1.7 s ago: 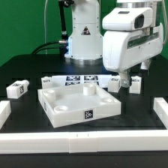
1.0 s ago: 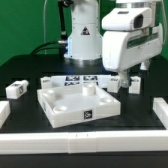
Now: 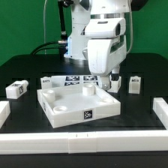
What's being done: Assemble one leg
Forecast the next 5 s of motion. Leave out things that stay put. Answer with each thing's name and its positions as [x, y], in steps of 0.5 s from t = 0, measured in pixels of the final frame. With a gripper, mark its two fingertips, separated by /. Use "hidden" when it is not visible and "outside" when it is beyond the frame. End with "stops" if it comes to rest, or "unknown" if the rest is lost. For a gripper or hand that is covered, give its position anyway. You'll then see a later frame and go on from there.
white square tabletop: [77, 103] [77, 103] [77, 103] [77, 103] [77, 103] [77, 103] [76, 103] [75, 104] [96, 108] [116, 112] [116, 112]
gripper: [108, 88]/[114, 79] [99, 85]/[100, 77] [96, 86]/[92, 78] [90, 86]/[85, 77] [73, 91]/[69, 81] [72, 94]/[69, 83] [71, 89]/[70, 88] [71, 89]/[70, 88] [86, 92]/[86, 91] [112, 96]/[112, 95] [113, 96]/[112, 95]

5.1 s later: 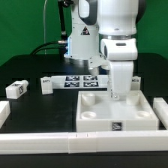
white square tabletop: [115, 112] [127, 116] stops
gripper: [116, 97]/[115, 96] [123, 101]/[122, 100] [124, 104]/[120, 96] [125, 106]/[120, 95] [122, 91]/[118, 82] [120, 81]/[119, 74] [115, 81]/[125, 74] [114, 78]/[136, 75] [119, 77]/[143, 76] [119, 77]/[143, 76] [120, 75]/[144, 75]

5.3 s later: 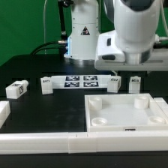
white table leg: [135, 85] [135, 85] [135, 85] [135, 85] [136, 85] [138, 77] [139, 69] [140, 62] [140, 58] [144, 60] [143, 69]
gripper: [121, 73]/[144, 73] [125, 76]/[148, 76] [125, 79]/[147, 79] [125, 79]/[147, 79] [131, 79]/[140, 79] [130, 77]/[140, 77] [132, 55]/[143, 55] [134, 61]/[145, 60] [133, 57]/[144, 56] [137, 60]/[149, 59] [131, 78]/[144, 76]

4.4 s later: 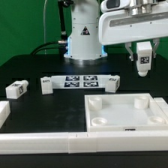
white table leg: [144, 58] [143, 67] [142, 76] [148, 81] [157, 94] [157, 100] [157, 103] [154, 103] stops
gripper: [137, 59]/[149, 57] [129, 76]/[142, 74] [132, 79]/[145, 77] [138, 90]/[151, 88] [149, 99]/[162, 96] [148, 103]/[161, 101] [147, 107]/[160, 105] [139, 109]/[166, 105] [138, 108]/[166, 104] [141, 96]/outside [141, 98]/outside

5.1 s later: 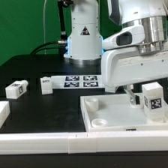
gripper: [141, 98]/outside [141, 98]/outside [142, 96]/outside [143, 100]/outside [139, 103]/[166, 97] [146, 101]/[160, 98] [146, 100]/[161, 99] [150, 99]/[162, 100] [151, 98]/[161, 100] [140, 99]/outside [140, 101]/outside

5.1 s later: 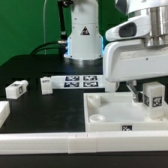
gripper: [141, 102]/outside [149, 101]/[166, 98] [151, 101]/[164, 99] [146, 100]/[161, 100] [151, 98]/[162, 101] [151, 98]/[162, 101] [143, 98]/outside [142, 99]/outside [147, 99]/[166, 98] [149, 99]/[164, 98] [148, 98]/[161, 100]

